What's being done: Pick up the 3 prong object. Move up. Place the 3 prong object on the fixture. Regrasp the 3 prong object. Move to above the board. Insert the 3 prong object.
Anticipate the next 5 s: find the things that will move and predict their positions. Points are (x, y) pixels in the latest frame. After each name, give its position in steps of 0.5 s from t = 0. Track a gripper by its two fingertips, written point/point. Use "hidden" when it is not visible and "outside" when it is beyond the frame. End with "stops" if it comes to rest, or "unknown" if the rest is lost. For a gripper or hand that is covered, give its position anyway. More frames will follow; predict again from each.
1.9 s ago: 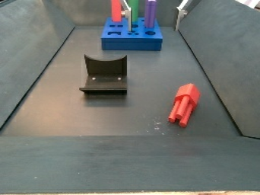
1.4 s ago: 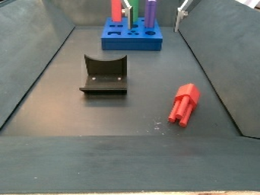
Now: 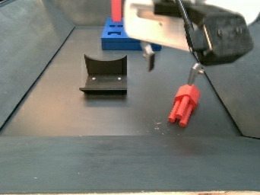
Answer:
red three-prong object: (185, 104) (185, 104) (185, 104) (184, 104) (184, 103) (184, 102) (183, 98) (187, 85) (189, 74) (195, 58) (199, 36)
gripper: (154, 72)/(189, 83) (162, 80)/(194, 92) (167, 92)/(197, 104) (177, 99)/(195, 107) (179, 99)/(192, 105) (179, 99)/(192, 105) (178, 95)/(191, 101) (182, 83)/(196, 89) (184, 73)/(199, 79) (189, 56)/(206, 62) (196, 37)/(215, 42)

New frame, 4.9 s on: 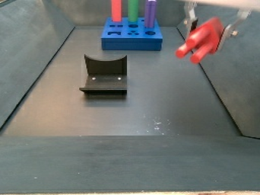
red three-prong object: (201, 39) (188, 23) (170, 16) (152, 10) (137, 15) (124, 19) (114, 20) (104, 21) (107, 48) (106, 59) (105, 68)
gripper: (195, 40)/(213, 45) (179, 27)/(197, 30) (159, 18)/(176, 20) (140, 14)/(156, 16) (127, 18)/(142, 20) (115, 18)/(131, 20) (104, 17)/(120, 18) (97, 22)/(112, 22) (99, 46)/(113, 46) (99, 64)/(111, 64) (91, 64)/(119, 64)

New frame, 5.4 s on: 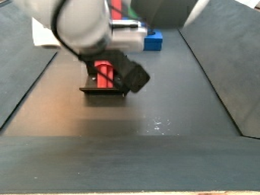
red three-prong object: (105, 68) (105, 68) (105, 68) (105, 68) (105, 68) (105, 68) (105, 68) (105, 68) (105, 68) (105, 68) (100, 54)
gripper: (87, 51)/(118, 51) (83, 29)/(117, 29) (85, 5)/(119, 3) (85, 7)/(119, 4) (85, 9)/(119, 5) (85, 8)/(120, 5) (85, 6)/(121, 4) (84, 6)/(121, 3) (90, 34)/(123, 31) (92, 54)/(123, 52) (92, 66)/(121, 64)

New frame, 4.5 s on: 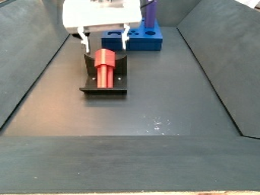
red three-prong object: (105, 68) (100, 54) (94, 40) (89, 26) hidden hidden hidden hidden hidden hidden hidden
gripper: (92, 54)/(123, 52) (92, 66)/(121, 64) (93, 49)/(108, 49) (80, 21)/(96, 22) outside outside outside outside outside outside outside

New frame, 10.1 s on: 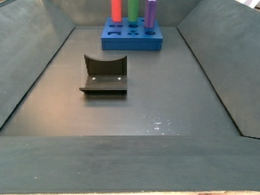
red three-prong object: hidden hidden (142, 0) (144, 0) (145, 3) (143, 4) (139, 5) (134, 10) (134, 18) (130, 17) (132, 17)
gripper: outside outside outside outside outside outside (136, 1)/(141, 2) (132, 6)/(136, 8) (132, 12)/(137, 15) (129, 11)/(133, 14) (129, 12)/(133, 15)

